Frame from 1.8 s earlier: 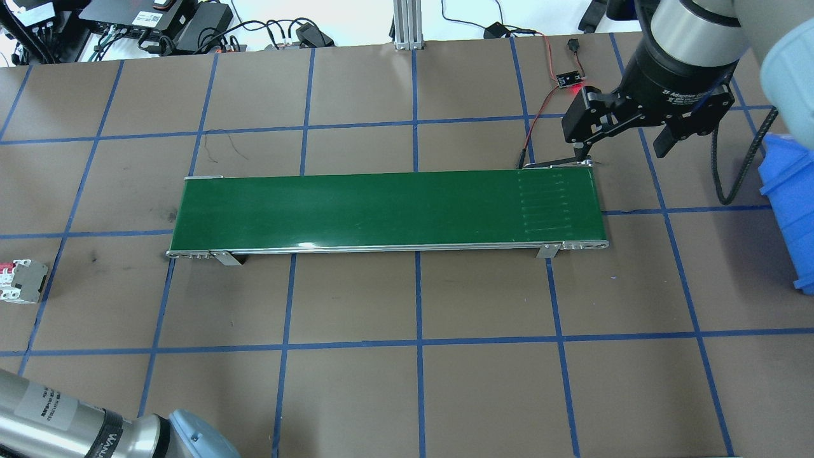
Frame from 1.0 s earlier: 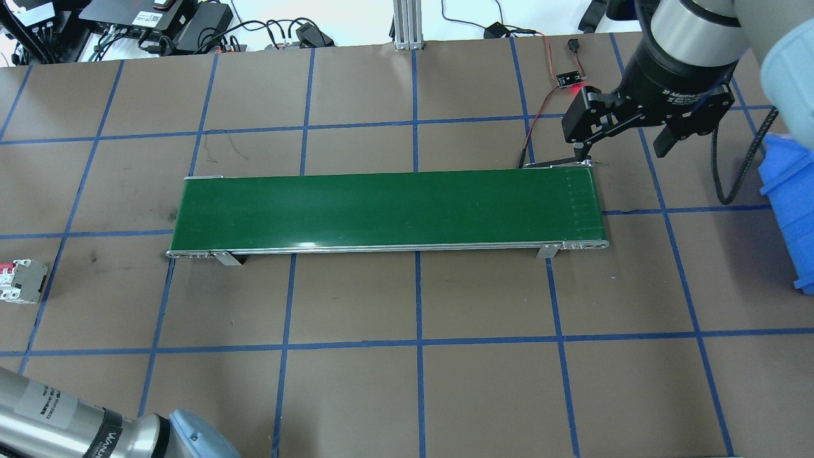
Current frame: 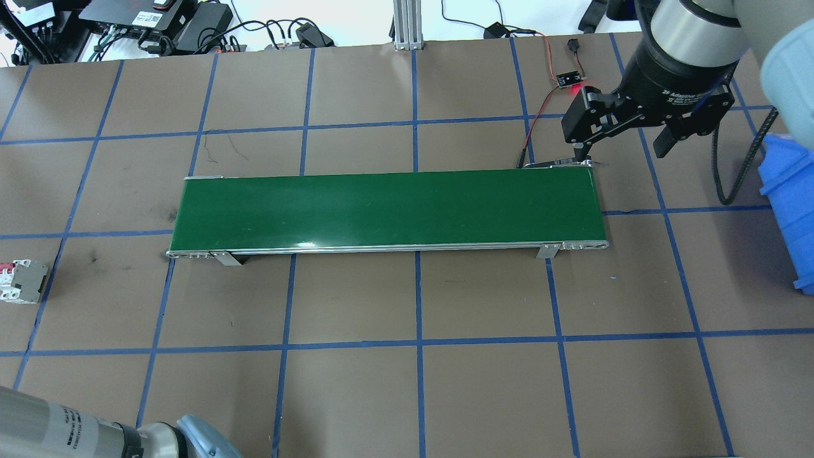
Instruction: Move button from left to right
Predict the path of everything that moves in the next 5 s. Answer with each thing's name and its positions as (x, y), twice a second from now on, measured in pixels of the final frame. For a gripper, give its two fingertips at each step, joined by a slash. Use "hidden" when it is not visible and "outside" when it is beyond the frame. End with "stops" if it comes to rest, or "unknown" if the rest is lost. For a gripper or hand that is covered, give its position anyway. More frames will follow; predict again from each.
green push button with white body: hidden (42, 155) (79, 164) (129, 170) (161, 173) (189, 182) (207, 189) (218, 193) (223, 202) (229, 206) (256, 206)
robot's left gripper: outside outside (82, 171)/(86, 169) (135, 172)/(139, 170) (156, 183)/(160, 178) (188, 190)/(190, 184) (205, 194)/(207, 188) (218, 198)/(220, 192) (219, 212)/(225, 193) (213, 227)/(226, 185) (212, 225)/(225, 183)

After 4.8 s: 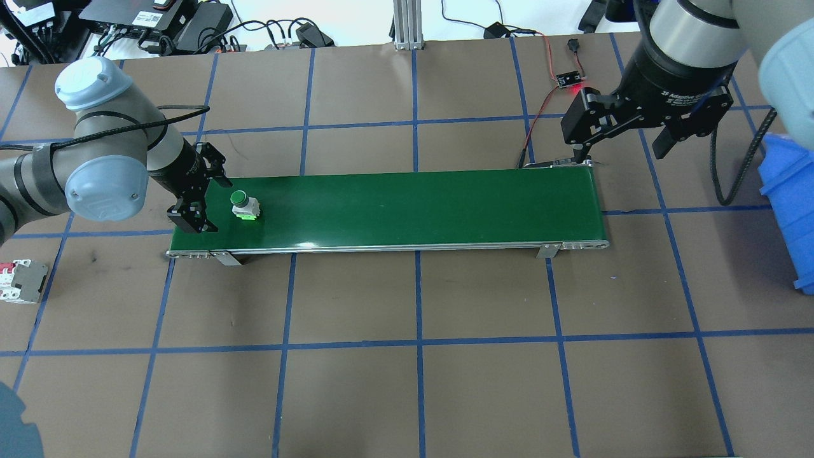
green push button with white body: (246, 206) (271, 205) (300, 205) (327, 204) (355, 203) (383, 202) (411, 201) (440, 200) (468, 200) (495, 198) (523, 197)
robot's left gripper: (213, 227)/(226, 186) (202, 222)/(218, 179) (145, 179)/(186, 141) (86, 125)/(155, 98) (150, 107)/(223, 89) (156, 96)/(232, 79) (151, 96)/(229, 78) (152, 98)/(229, 80) (154, 107)/(231, 90) stops
robot's right gripper: (578, 155)/(655, 152) (579, 158)/(655, 152) (573, 171)/(645, 164) (557, 179)/(616, 173) (536, 187)/(587, 184) (527, 188)/(576, 187) (524, 174)/(569, 185) (525, 175)/(570, 186) (524, 175)/(569, 187) (515, 175)/(558, 189) (507, 178)/(549, 191)

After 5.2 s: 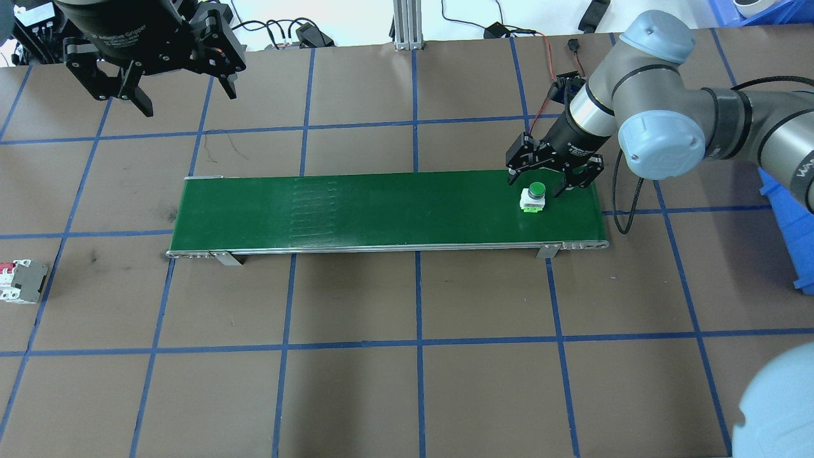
green push button with white body: (533, 197) (554, 197) (571, 199) (618, 170) (684, 146) hidden hidden hidden hidden hidden hidden
robot's right gripper: (509, 182)/(550, 194) (539, 200)/(546, 202) (564, 211)/(565, 211) (602, 178)/(604, 178) (728, 155)/(729, 155) outside outside outside outside outside outside

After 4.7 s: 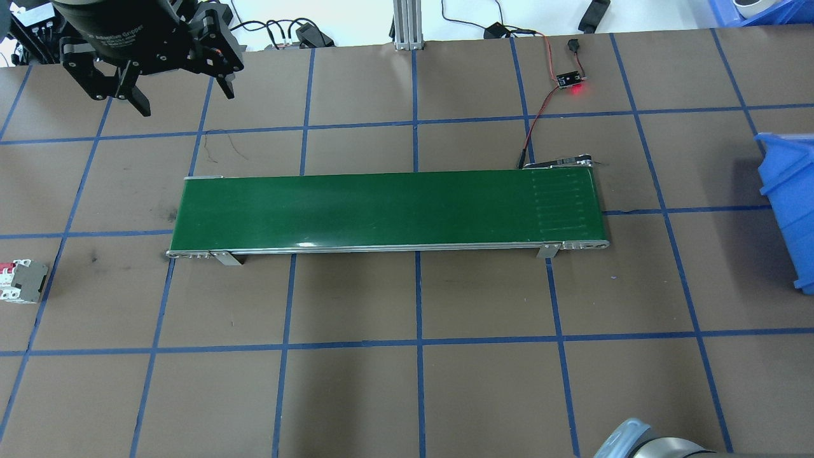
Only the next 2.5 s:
robot's right gripper: outside (782, 154)/outside (612, 150)/(691, 141) (571, 96)/(647, 87) (568, 87)/(643, 78) (568, 88)/(643, 78)

